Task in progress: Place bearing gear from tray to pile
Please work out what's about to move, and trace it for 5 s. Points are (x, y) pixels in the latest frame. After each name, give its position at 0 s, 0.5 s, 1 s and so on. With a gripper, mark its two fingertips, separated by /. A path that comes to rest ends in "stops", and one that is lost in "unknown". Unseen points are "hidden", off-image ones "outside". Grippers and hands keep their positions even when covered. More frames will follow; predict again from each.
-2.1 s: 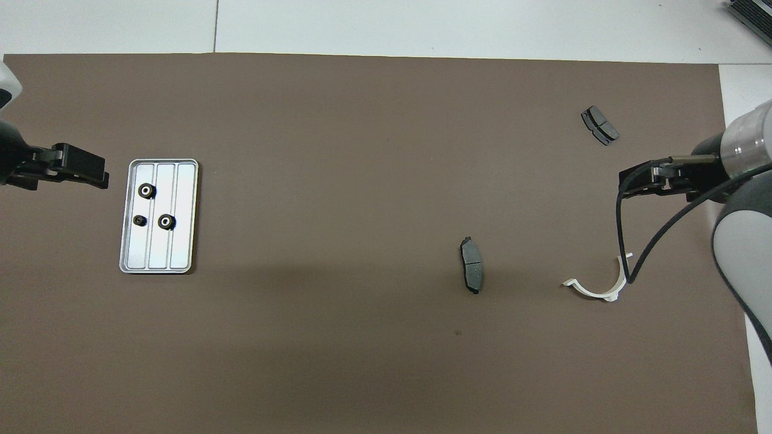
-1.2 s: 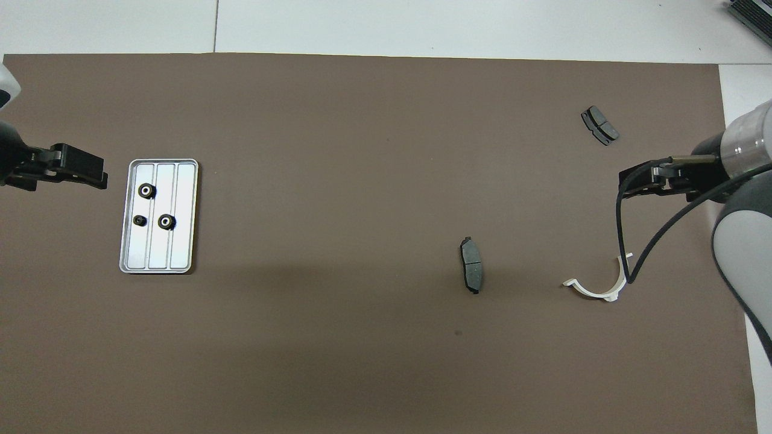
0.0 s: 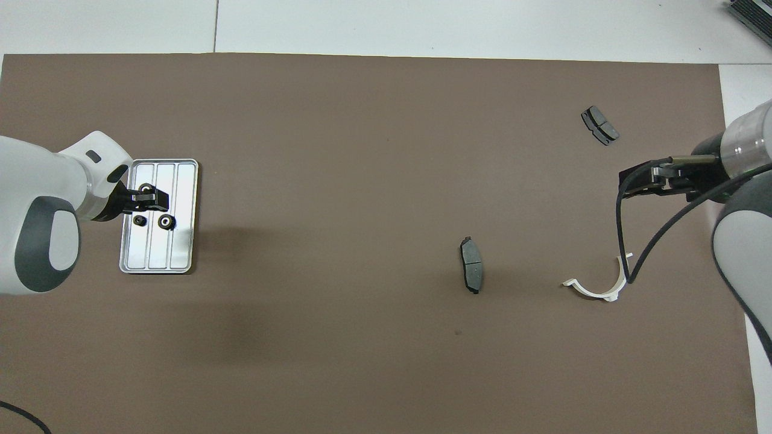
black bearing gear: (166, 222) (166, 222) (166, 222) (167, 221) (179, 210) (234, 180) hidden (355, 242) (355, 242) (355, 242) hidden
robot's left gripper: (166, 207)/(135, 210) (178, 214)/(151, 216) (181, 220)/(155, 222) (179, 221)/(161, 222) (175, 207)/(159, 209) (265, 189)/(249, 191) (353, 237)/(336, 237) (337, 205)/(295, 210) (210, 165)/(168, 174) (164, 172)/(123, 179) (159, 187)/(130, 191)
robot's right gripper: (688, 194)/(624, 192) (688, 194)/(624, 192) (688, 194)/(624, 192) (688, 194)/(624, 192) (688, 194)/(624, 192) (688, 194)/(624, 192) (677, 194)/(614, 193) (630, 189)/(569, 189) (507, 197)/(454, 195) (424, 220)/(376, 217) (390, 234)/(347, 233)

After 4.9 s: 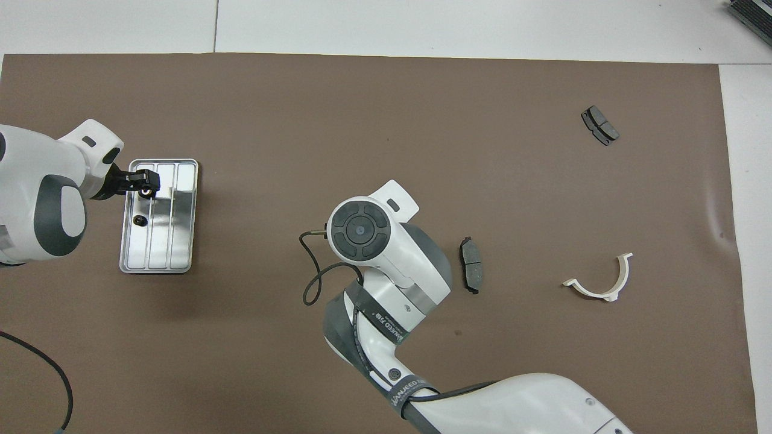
black bearing gear: (146, 190) (146, 190) (151, 181) (156, 170) (249, 160) (362, 218) (355, 230) (355, 230) (355, 230) (355, 230) hidden
robot's left gripper: (157, 185)/(127, 190) (161, 190)/(139, 193) (159, 192)/(144, 194) (162, 176)/(146, 178) (273, 171)/(258, 174) (358, 226)/(342, 227) (313, 183)/(272, 191) (185, 174)/(143, 183) (161, 207)/(120, 212) (157, 222)/(134, 225) (154, 223)/(138, 226)
robot's right gripper: (391, 233)/(348, 231) (384, 236)/(344, 235) (375, 242)/(343, 242) (366, 239)/(351, 239) (431, 208)/(415, 206) (518, 211)/(501, 211) (551, 223)/(535, 223) (560, 223)/(528, 224) (521, 216)/(477, 215) (441, 223)/(396, 221) (378, 227)/(335, 223)

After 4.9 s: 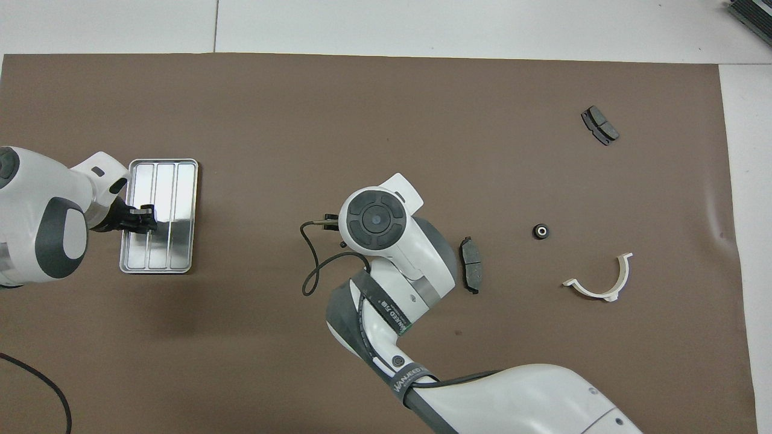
small black bearing gear: (140, 221) (140, 221) (169, 199) (246, 186) (337, 206) hidden (380, 195) stops
robot's left gripper: (155, 223)/(137, 226) (151, 222)/(142, 224) (163, 195)/(153, 196) (241, 186)/(232, 188) (337, 212)/(328, 213) (373, 227)/(337, 229) (294, 159)/(250, 170) (183, 157)/(130, 167) (112, 187)/(49, 192) (117, 186)/(54, 190) (118, 186)/(56, 190)
robot's right gripper: (386, 227)/(343, 224) (373, 227)/(334, 225) (368, 230)/(344, 229) (373, 217)/(358, 216) (474, 193)/(457, 192) (565, 185)/(549, 186) (612, 178)/(596, 179) (619, 176)/(603, 176) (620, 159)/(578, 160) (550, 146)/(507, 143) (439, 167)/(416, 163)

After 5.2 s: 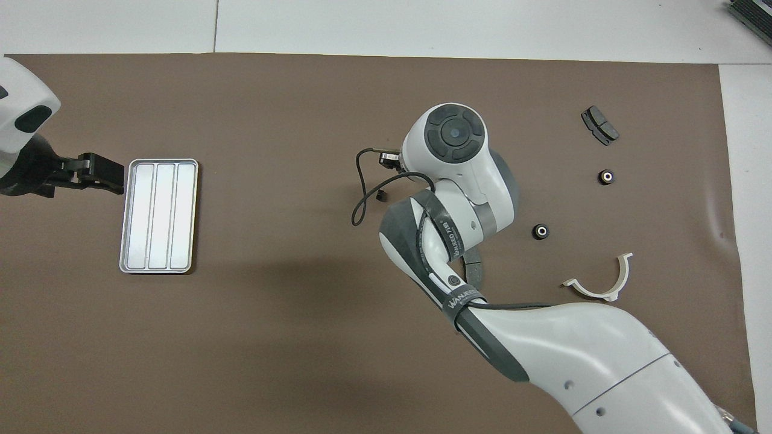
robot's right gripper: (419, 174)/(398, 170) (392, 187)/(374, 185) (389, 191)/(374, 189) (385, 192)/(379, 191) (415, 172)/(409, 171) (508, 165)/(502, 164) (552, 156)/(545, 156) (564, 154)/(557, 155) (568, 153)/(555, 155) (561, 156)/(546, 158) (553, 158)/(538, 158)

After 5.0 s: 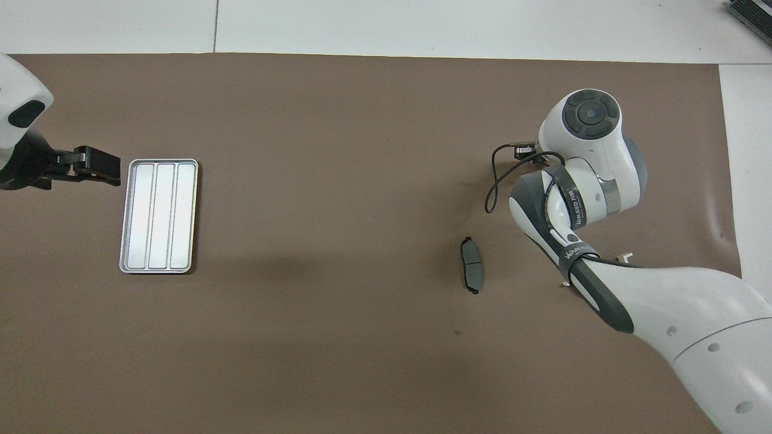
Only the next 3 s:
robot's right gripper: (552, 158)/(537, 158) (552, 155)/(524, 153) (589, 146)/(541, 139) (657, 159)/(598, 151) (689, 186)/(624, 180) (689, 201)/(624, 196) (680, 205)/(616, 199)

